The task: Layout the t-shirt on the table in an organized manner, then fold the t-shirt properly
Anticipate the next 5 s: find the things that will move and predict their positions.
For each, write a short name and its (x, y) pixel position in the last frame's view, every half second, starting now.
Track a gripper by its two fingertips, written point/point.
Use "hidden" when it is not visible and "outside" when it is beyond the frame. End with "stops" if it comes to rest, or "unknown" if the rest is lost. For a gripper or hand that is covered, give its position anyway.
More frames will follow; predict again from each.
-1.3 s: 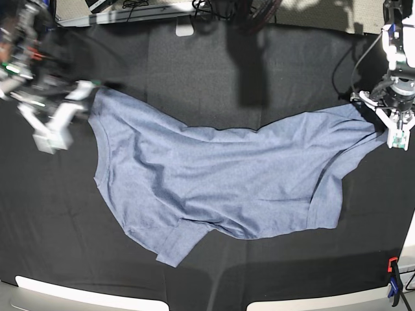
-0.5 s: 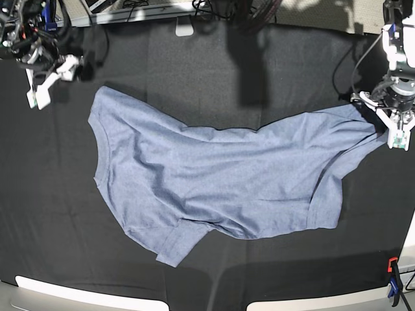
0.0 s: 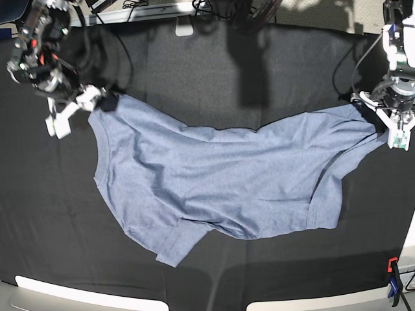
blue t-shirt: (220, 170) (214, 164) (207, 157) (202, 152) (203, 152) (202, 155) (201, 159) (202, 159) (202, 159) (206, 156) (214, 150)
robot's left gripper: (389, 133)/(388, 133) (389, 133)/(388, 133) (389, 131)/(388, 131) (394, 137)/(384, 135) (393, 140)/(374, 138) (374, 183)/(374, 183) (355, 190)/(342, 192) (385, 195)/(371, 195) (373, 158)/(359, 156) (367, 159)/(356, 160) (369, 143)/(368, 143)
robot's right gripper: (112, 112)/(98, 110) (81, 125)/(80, 125) (29, 121)/(29, 121) (36, 120)/(33, 120) (39, 121)/(33, 122) (39, 121)/(33, 122) (39, 121)/(33, 122) (39, 121)/(33, 122) (44, 125)/(37, 126) stops

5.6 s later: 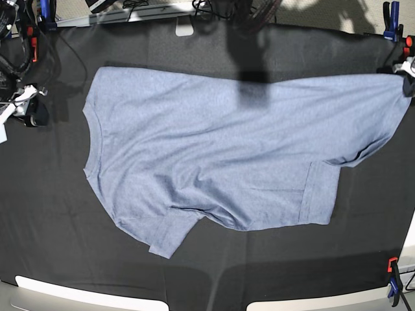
robot's left gripper: (408, 94)/(408, 94) (401, 91)/(401, 91) (394, 94)/(394, 94) (395, 100)/(395, 100) stops
robot's right gripper: (44, 125)/(37, 126) (53, 115)/(47, 117) (76, 65)/(70, 67) (104, 59)/(90, 64) (101, 72)/(86, 73) (113, 95)/(113, 95) (105, 106)/(104, 107) (96, 84)/(96, 84) (111, 77)/(100, 98) (123, 60)/(118, 81) (121, 73)/(120, 77)

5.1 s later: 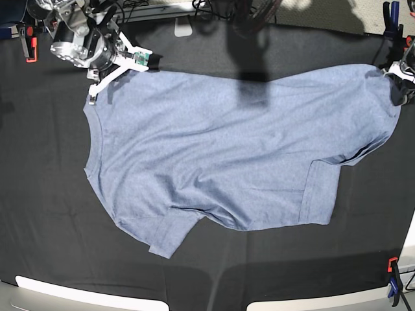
blue t-shirt: (225, 143) (226, 143) (227, 144) (233, 146) (241, 150) (249, 156) (251, 162) stops
robot's right gripper: (121, 76)/(120, 79) (121, 72)/(116, 87) (121, 86)/(117, 100) (111, 97)/(110, 98) (119, 145)/(118, 146) (134, 184)/(133, 185) (148, 213)/(148, 213) (160, 224)/(146, 236) (175, 154)/(168, 168) (175, 137)/(172, 153) (194, 144)/(192, 160)

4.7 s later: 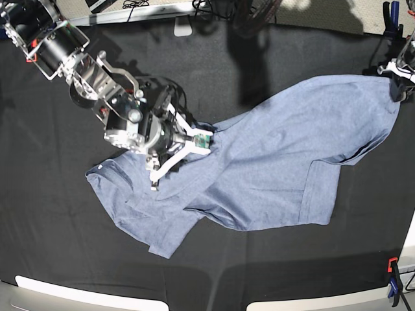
blue t-shirt: (250, 165) (250, 164) (249, 162) (239, 146) (230, 132) (226, 128) stops
robot's left gripper: (396, 98)/(395, 99) (396, 98)/(395, 99) (396, 98)/(395, 98) (394, 88)/(394, 89) stops
robot's right gripper: (183, 149)/(180, 165) (196, 145)/(194, 157) (186, 153)/(186, 153) (119, 99)/(119, 99) (112, 27)/(112, 27) (135, 9)/(135, 10) (141, 6)/(136, 26) (144, 78)/(127, 92) (89, 99)/(74, 101) (99, 103)/(86, 102) (120, 106)/(116, 106)

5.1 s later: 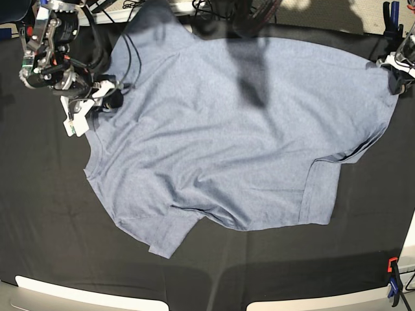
blue t-shirt: (224, 126) (220, 125) (215, 125) (217, 123) (219, 122) (219, 122) (219, 122) (219, 122) (219, 122) (226, 125) (233, 130)
robot's left gripper: (394, 91)/(394, 91) (394, 91)/(393, 91) (391, 86)/(391, 86) (399, 73)/(399, 73) outside/(401, 106) (357, 189)/(335, 184) (330, 209)/(311, 206) (312, 214)/(295, 211) (312, 207)/(312, 206) (380, 223)/(379, 223) (400, 230)/(389, 231)
robot's right gripper: (116, 106)/(116, 106) (69, 85)/(68, 85) (78, 92)/(68, 91) (76, 127)/(66, 126) (106, 144)/(95, 146) (121, 143)/(109, 146) stops

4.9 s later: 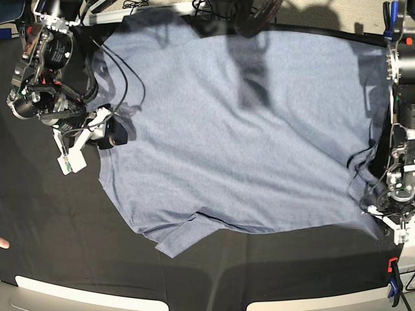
robot's left gripper: (399, 230)/(389, 230) (385, 217)/(378, 217) (355, 192)/(345, 191) outside/(411, 198) (384, 202)/(379, 202) (356, 183)/(355, 183) (384, 131)/(384, 131) (408, 84)/(400, 85) (400, 74)/(391, 75) (404, 59)/(395, 61) (388, 68)/(387, 68)
robot's right gripper: (122, 144)/(110, 147) (122, 144)/(110, 147) (122, 143)/(111, 146) (122, 143)/(111, 146) (135, 165)/(123, 171) (145, 201)/(133, 206) (100, 161)/(88, 164) (74, 98)/(63, 100) (78, 94)/(67, 96) stops

